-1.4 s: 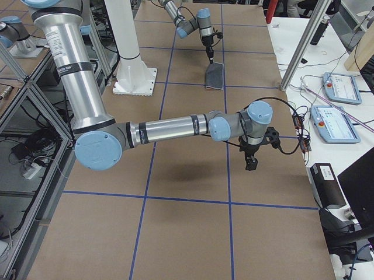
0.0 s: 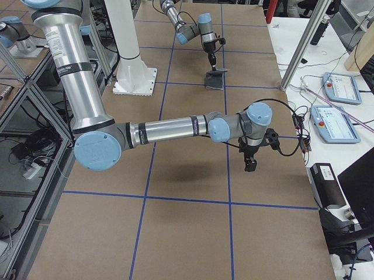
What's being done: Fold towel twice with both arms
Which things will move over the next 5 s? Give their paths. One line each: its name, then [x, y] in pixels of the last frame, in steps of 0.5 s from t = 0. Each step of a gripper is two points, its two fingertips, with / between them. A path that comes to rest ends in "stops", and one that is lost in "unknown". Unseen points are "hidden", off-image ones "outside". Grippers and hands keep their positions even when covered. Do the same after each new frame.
robot's left gripper: [215, 71]/[215, 71] [214, 74]/[214, 74] [214, 77]/[214, 77] [213, 80]/[213, 80] [213, 82]/[213, 82] [212, 80]/[214, 82] [214, 75]/[217, 78] [219, 51]/[219, 58] [226, 21]/[224, 28] outside/[221, 3] outside
robot's right gripper: [241, 153]/[247, 170] [241, 153]/[247, 170] [241, 153]/[247, 170] [241, 153]/[247, 170] [241, 153]/[247, 170] [241, 152]/[247, 170] [240, 154]/[246, 171] [239, 160]/[244, 179] [231, 171]/[233, 192] [220, 164]/[220, 184] [219, 167]/[220, 187]

